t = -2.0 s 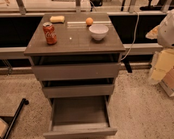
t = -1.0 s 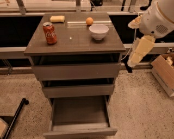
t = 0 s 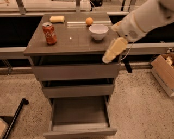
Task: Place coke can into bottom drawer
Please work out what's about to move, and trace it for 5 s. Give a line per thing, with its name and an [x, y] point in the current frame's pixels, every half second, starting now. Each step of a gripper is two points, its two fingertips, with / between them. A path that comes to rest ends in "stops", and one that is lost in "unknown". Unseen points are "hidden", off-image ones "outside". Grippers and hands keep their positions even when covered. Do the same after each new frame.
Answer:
red coke can: [50, 33] [50, 33] [50, 33] [50, 33] [50, 33] [50, 33] [50, 33] [51, 32] [59, 29] [69, 35] [76, 51]
robot gripper: [105, 60]/[112, 28] [85, 50]/[95, 24] [73, 43]/[86, 20] [66, 39]/[78, 19] [57, 38]/[67, 21] [48, 37]/[56, 24] [40, 36]/[48, 26] [42, 34]/[47, 27] [52, 31]/[56, 25] [61, 38]/[66, 29] [68, 54]/[73, 43]

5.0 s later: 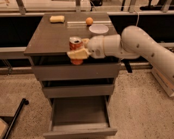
red coke can: [76, 51] [82, 66] [79, 68] [80, 82] [83, 93] [83, 98] [83, 102] [83, 105] [84, 105] stops
robot gripper: [68, 54]/[73, 43] [74, 69]/[78, 57] [72, 72]/[76, 60] [73, 86]/[77, 75] [76, 97]/[80, 87] [77, 101]/[81, 92] [77, 105]/[80, 96] [77, 108]/[80, 98] [79, 110]/[82, 100] stops

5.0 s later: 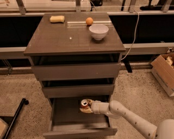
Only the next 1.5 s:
red coke can: [85, 106] [87, 109] [87, 112] [86, 112]
robot gripper: [80, 109]/[83, 100] [82, 112]/[85, 104] [83, 115]/[85, 107] [81, 116]/[84, 108]

